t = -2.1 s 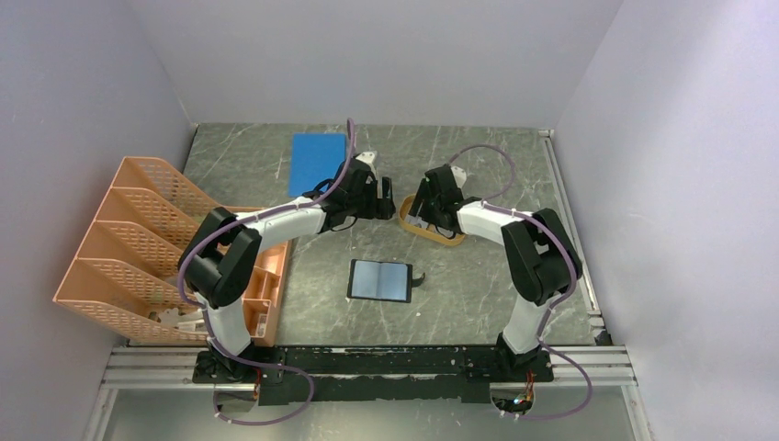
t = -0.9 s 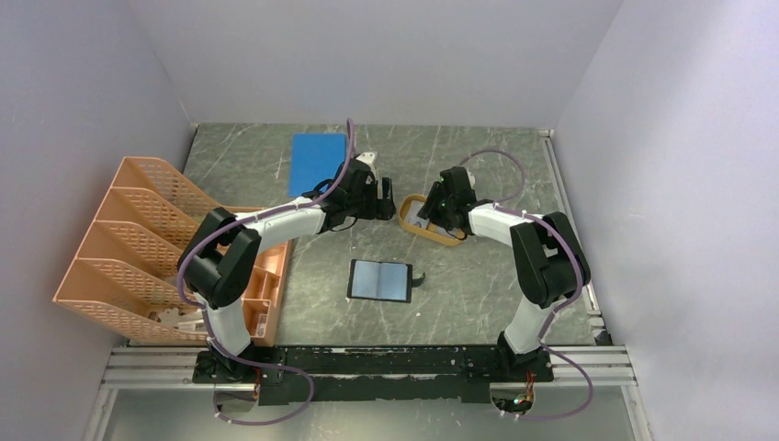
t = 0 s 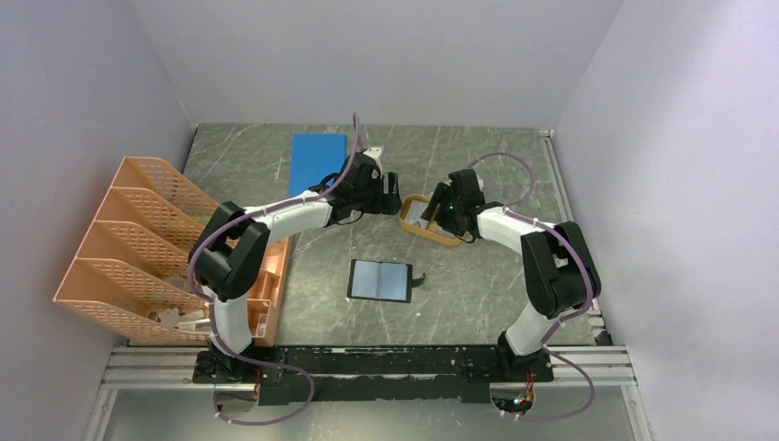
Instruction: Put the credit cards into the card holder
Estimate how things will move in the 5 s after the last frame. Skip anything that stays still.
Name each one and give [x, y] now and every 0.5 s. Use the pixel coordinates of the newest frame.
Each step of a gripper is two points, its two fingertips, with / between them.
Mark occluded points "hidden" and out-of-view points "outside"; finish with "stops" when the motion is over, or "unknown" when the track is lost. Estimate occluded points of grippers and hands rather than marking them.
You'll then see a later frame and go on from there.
silver credit card: [428, 219] [428, 219] [428, 219] [429, 219] [429, 219] [430, 218] [431, 218] [432, 218] [434, 215] [433, 206] [401, 259]
robot's left gripper: [379, 204]/[402, 207] [369, 214]/[393, 216] [369, 214]/[392, 215] [369, 214]/[392, 215] [369, 214]/[392, 216] [369, 214]/[392, 215] [369, 214]/[392, 215] [369, 214]/[392, 215] [367, 211]/[391, 212] [357, 200]/[382, 201] [330, 243]/[355, 245]
robot's right gripper: [422, 216]/[443, 226] [408, 212]/[435, 221] [414, 215]/[432, 221] [418, 216]/[437, 224] [422, 218]/[439, 228] [433, 224]/[439, 228] [437, 224]/[441, 227] [440, 222]/[441, 222] [441, 211]/[441, 211] [435, 204]/[435, 204] [402, 270]/[402, 270]

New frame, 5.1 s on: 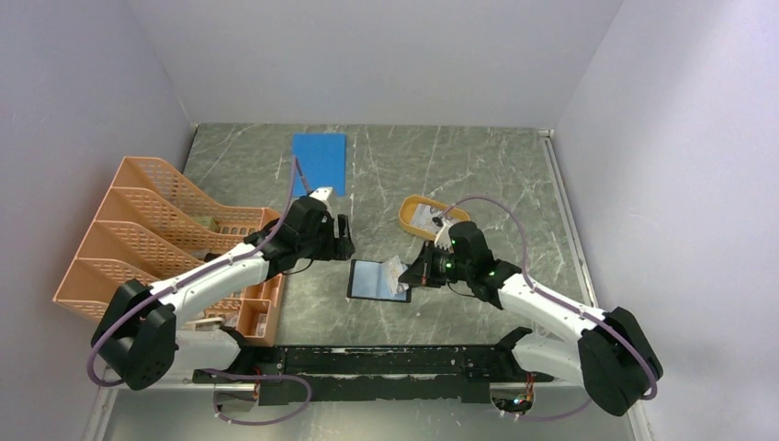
silver credit card: [393, 273] [391, 273] [388, 279] [384, 281] [381, 281] [377, 281] [375, 281] stops
robot's left gripper: [329, 248]/[354, 249] [334, 270]/[353, 269] [335, 276]/[352, 274] [336, 279]/[352, 277] [340, 281]/[355, 279] [342, 285]/[356, 283] [342, 286]/[356, 284] [344, 287]/[356, 286] [346, 289]/[357, 287] stops
robot's right gripper: [400, 278]/[400, 278] [397, 276]/[397, 277] [392, 282]/[393, 282] [390, 286]/[390, 286] [387, 285]/[387, 285] [382, 286]/[382, 286] [381, 286]/[381, 286] [382, 283]/[382, 284] [379, 284]/[380, 284] [375, 284]/[377, 286] [370, 281]/[381, 286]

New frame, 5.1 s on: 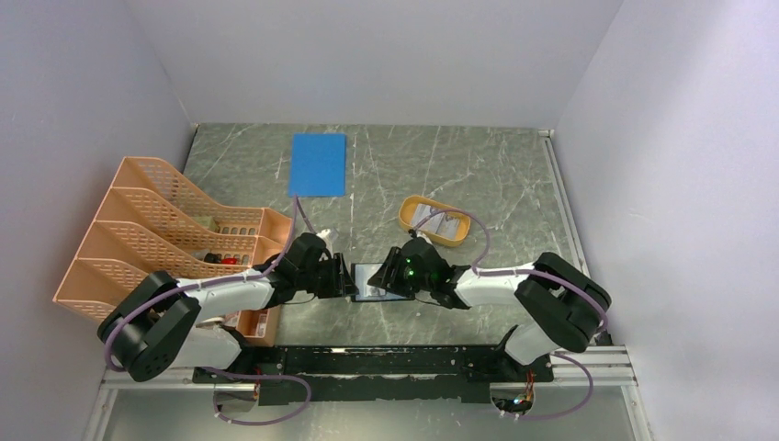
robot's left gripper: [348, 293]/[358, 291] [349, 292]/[359, 291] [346, 291]/[355, 290] [346, 286]/[355, 285] [347, 286]/[356, 285] [348, 285]/[357, 284] [334, 250]/[358, 248] [316, 228]/[344, 230] stops
robot's right gripper: [369, 281]/[381, 285] [362, 283]/[376, 285] [369, 282]/[386, 283] [369, 281]/[385, 282] [366, 282]/[382, 283] [362, 283]/[377, 283] [389, 225]/[412, 228] [433, 208]/[450, 218] [433, 214]/[447, 224] [434, 214]/[441, 219] [439, 214]/[442, 217]

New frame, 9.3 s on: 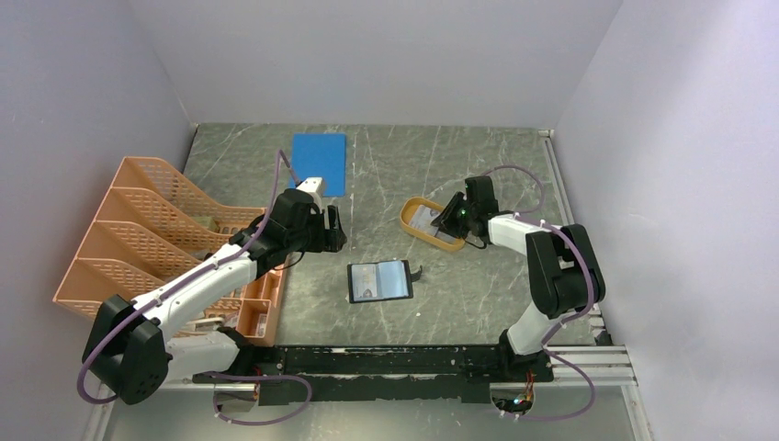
robot's left gripper: [321, 237]/[345, 238] [321, 237]/[345, 238] [321, 237]/[345, 238] [321, 237]/[345, 238] [321, 237]/[345, 238] [321, 238]/[345, 239] [320, 238]/[345, 240] [320, 238]/[345, 240] [326, 235]/[350, 235] [367, 205]/[388, 201] [375, 213]/[392, 210]
robot's right gripper: [434, 223]/[439, 227] [437, 221]/[439, 222] [437, 217]/[438, 217] [438, 213]/[438, 214] [439, 217]/[440, 218] [440, 220]/[441, 221] [426, 214]/[426, 215] [425, 209]/[425, 209] [427, 210]/[438, 220] [425, 207]/[437, 217] [411, 203]/[424, 211]

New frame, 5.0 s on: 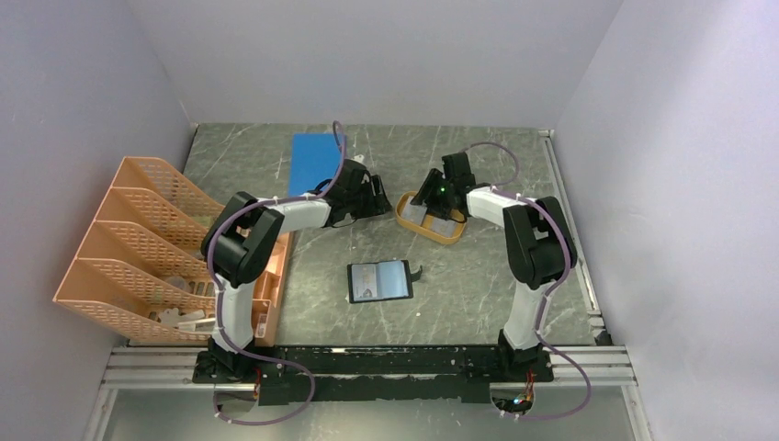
yellow oval tray: [431, 218] [422, 214] [413, 211] stops
silver credit card: [415, 212] [406, 209] [397, 206] stops
grey credit card: [442, 224] [433, 221] [424, 217] stops
robot's left gripper: [375, 213]/[392, 209] [374, 222]/[387, 219] [364, 222]/[379, 218] [350, 220]/[368, 217] [345, 224]/[364, 221] [344, 225]/[362, 222] [344, 225]/[362, 222] [344, 225]/[362, 222] [344, 224]/[361, 221] [349, 222]/[366, 218] [350, 224]/[367, 221]
robot's right gripper: [411, 203]/[425, 211] [398, 200]/[411, 207] [395, 202]/[412, 209] [397, 203]/[417, 209] [405, 206]/[416, 209] [402, 207]/[419, 214] [394, 204]/[411, 208] [412, 206]/[420, 209] [411, 206]/[419, 210] [406, 195]/[414, 202] [402, 193]/[410, 200]

